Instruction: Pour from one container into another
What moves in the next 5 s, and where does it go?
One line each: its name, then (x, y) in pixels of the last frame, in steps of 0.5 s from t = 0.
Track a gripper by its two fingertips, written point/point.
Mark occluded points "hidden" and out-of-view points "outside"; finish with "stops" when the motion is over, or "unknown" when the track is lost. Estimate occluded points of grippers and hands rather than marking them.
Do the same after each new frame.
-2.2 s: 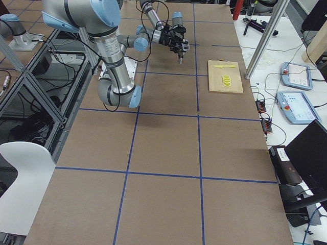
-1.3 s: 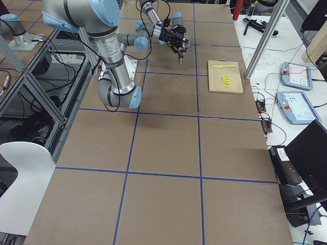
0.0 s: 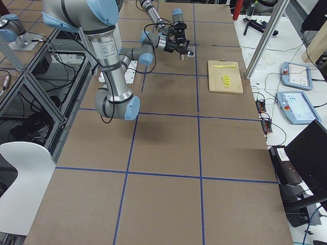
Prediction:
steel jigger: (182, 54) (181, 44) (180, 34) (179, 26) (175, 26) (171, 27) (168, 27) stops
robot's left gripper: (182, 56)/(179, 56) (185, 48)/(182, 48) (185, 37)/(182, 37) (178, 26)/(176, 27) (176, 20)/(174, 21) (171, 26)/(169, 26) (167, 30)/(166, 30) (166, 29)/(165, 30) (166, 30)/(165, 31) stops

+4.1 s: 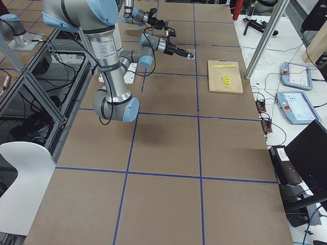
steel jigger: (166, 29) (167, 29) (167, 29) (168, 29) (170, 31) (170, 32) (171, 33) (171, 34) stops
robot's left gripper: (166, 30)/(165, 31) (166, 31)/(165, 32) (166, 32)/(165, 33) (168, 31)/(167, 32) (170, 32)/(169, 33) (171, 34)/(170, 35) (171, 35)/(169, 36) stops

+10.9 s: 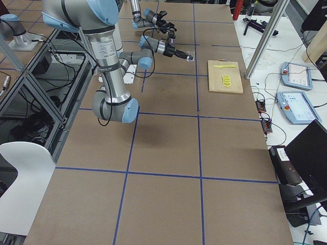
clear glass cup: (190, 57) (190, 56) (190, 56) (190, 56) (190, 56) (189, 56) (189, 56) (189, 56) (189, 58) (188, 61) (186, 75)
robot's left gripper: (175, 33)/(169, 37) (176, 29)/(170, 33) (181, 21)/(174, 26) (187, 17)/(181, 21) (191, 12)/(186, 17) (192, 6)/(188, 12) (187, 8)/(184, 14) (180, 8)/(178, 13) outside/(181, 3) outside outside
robot's right gripper: (191, 57)/(192, 59) (191, 57)/(193, 58) (191, 57)/(192, 58) (191, 57)/(192, 58) (190, 57)/(192, 58) (190, 57)/(192, 59) (190, 57)/(192, 58) (190, 57)/(192, 58) (190, 57)/(191, 59) (189, 61)/(191, 63) (187, 73)/(189, 76)

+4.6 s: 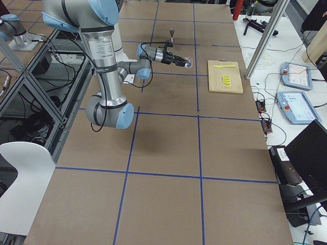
clear glass cup: (188, 62) (186, 79) (184, 95) (181, 100) (178, 104) (176, 108) (173, 112) (172, 113) stops
robot's right gripper: (189, 63)/(191, 65) (187, 76)/(188, 80) (185, 93)/(187, 98) (183, 98)/(184, 102) (180, 105)/(181, 110) (177, 111)/(178, 117) (174, 111)/(175, 117) (173, 111)/(174, 116) (173, 111)/(174, 117) (172, 110)/(173, 119) (172, 109)/(173, 119)

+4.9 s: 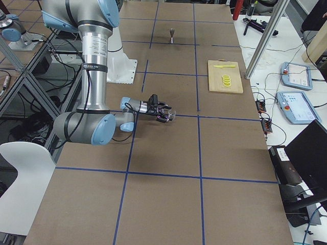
robot's right gripper: (171, 109)/(172, 119) (172, 105)/(174, 115) (178, 100)/(180, 111) (188, 99)/(191, 108) (195, 108)/(200, 118) (193, 120)/(200, 133) (184, 134)/(188, 149) (172, 141)/(173, 157) (168, 141)/(168, 157) (163, 145)/(163, 161) (156, 152)/(156, 170)

